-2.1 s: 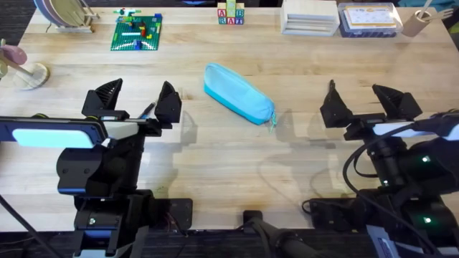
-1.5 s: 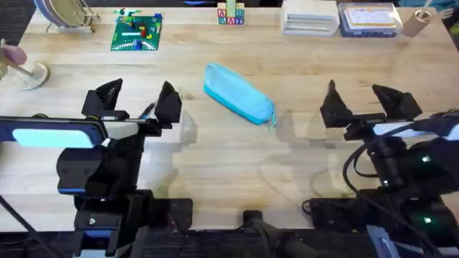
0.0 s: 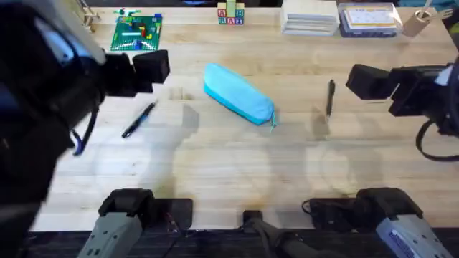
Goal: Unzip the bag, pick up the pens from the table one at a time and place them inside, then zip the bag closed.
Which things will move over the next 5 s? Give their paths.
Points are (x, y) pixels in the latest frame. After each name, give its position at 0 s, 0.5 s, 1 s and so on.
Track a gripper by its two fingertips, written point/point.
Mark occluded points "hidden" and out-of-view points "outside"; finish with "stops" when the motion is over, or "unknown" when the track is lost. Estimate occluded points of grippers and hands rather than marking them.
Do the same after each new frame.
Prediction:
robot's left gripper: (105, 50)/(153, 53) (114, 41)/(159, 44) (121, 51)/(163, 53) (139, 46)/(178, 57) (155, 40)/(183, 55) (168, 30)/(187, 47) (175, 11)/(190, 38) (189, 2)/(198, 39) (208, 32)/(212, 62) (210, 45)/(210, 74) (218, 54)/(217, 81)
robot's right gripper: (358, 65)/(404, 65) (342, 80)/(383, 80) (337, 83)/(377, 83) stops

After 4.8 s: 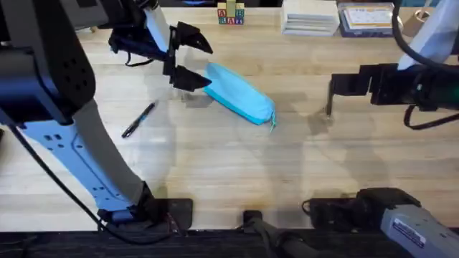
robot's left gripper: (212, 51)/(213, 78) (218, 57)/(217, 83) (218, 67)/(218, 70) stops
robot's right gripper: (338, 82)/(378, 82) (338, 82)/(378, 82) (338, 82)/(378, 82) (336, 85)/(375, 84) (318, 95)/(351, 93) (292, 110)/(316, 107) (275, 113)/(298, 109) (272, 109)/(293, 104) (269, 116)/(290, 111) (265, 114)/(285, 109) (261, 120)/(280, 116)

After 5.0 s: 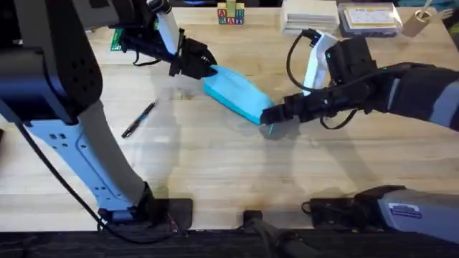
robot's right gripper: (261, 120)/(280, 116) (263, 120)/(277, 117) (267, 118)/(274, 117) (268, 118)/(272, 117) (270, 117)/(270, 117) (271, 118)/(271, 118) (276, 101)/(276, 101) (260, 83)/(260, 83) (243, 74)/(244, 74) (218, 58)/(218, 58) (213, 57)/(213, 57)

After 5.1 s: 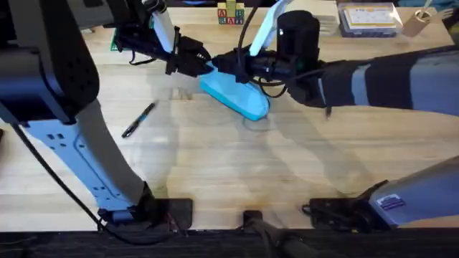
robot's left gripper: (215, 66)/(215, 66) (215, 66)/(215, 66) (216, 66)/(216, 66) (216, 66)/(216, 66) (216, 66)/(216, 67) (218, 51)/(217, 79) (209, 47)/(209, 75) (187, 38)/(188, 74) (172, 36)/(182, 73) (169, 42)/(185, 69) (169, 43)/(185, 69)
robot's right gripper: (213, 57)/(213, 57) (213, 58)/(213, 57) (202, 57)/(225, 49) (227, 67)/(252, 54) (249, 82)/(276, 61) (260, 85)/(288, 62) (268, 76)/(301, 54) (269, 76)/(302, 53) (288, 83)/(290, 82) (277, 94)/(277, 94) (261, 96)/(261, 96)

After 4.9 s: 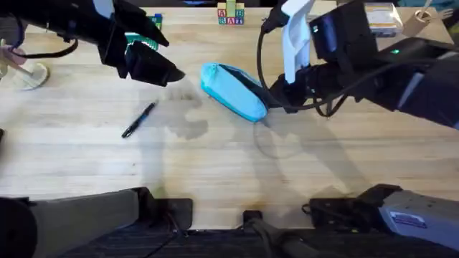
robot's right gripper: (263, 94)/(263, 94) (252, 100)/(256, 96) (243, 108)/(261, 88) (251, 81)/(278, 59) (299, 89)/(337, 77) (325, 81)/(368, 82) (323, 86)/(361, 92) (314, 93)/(346, 101) (312, 85)/(342, 93) (324, 91)/(339, 95) (331, 97)/(331, 97)

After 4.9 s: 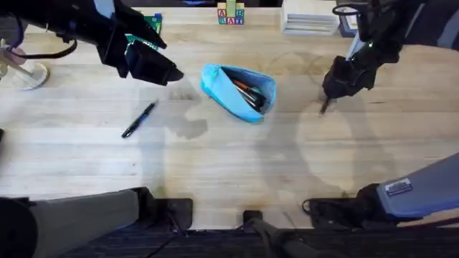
black pen: (329, 98) (332, 80) (334, 62) (286, 53) (268, 64) (249, 66) (246, 74) (245, 80) (244, 84) (243, 89) (243, 89)
robot's right gripper: (331, 93)/(331, 93) (347, 76)/(347, 76) (334, 53)/(334, 53) (282, 45)/(283, 45) (263, 58)/(263, 58) (245, 60)/(245, 60) (243, 70)/(243, 70) (241, 76)/(241, 76) (241, 78)/(241, 78) (233, 90)/(248, 68) (234, 78)/(251, 54)

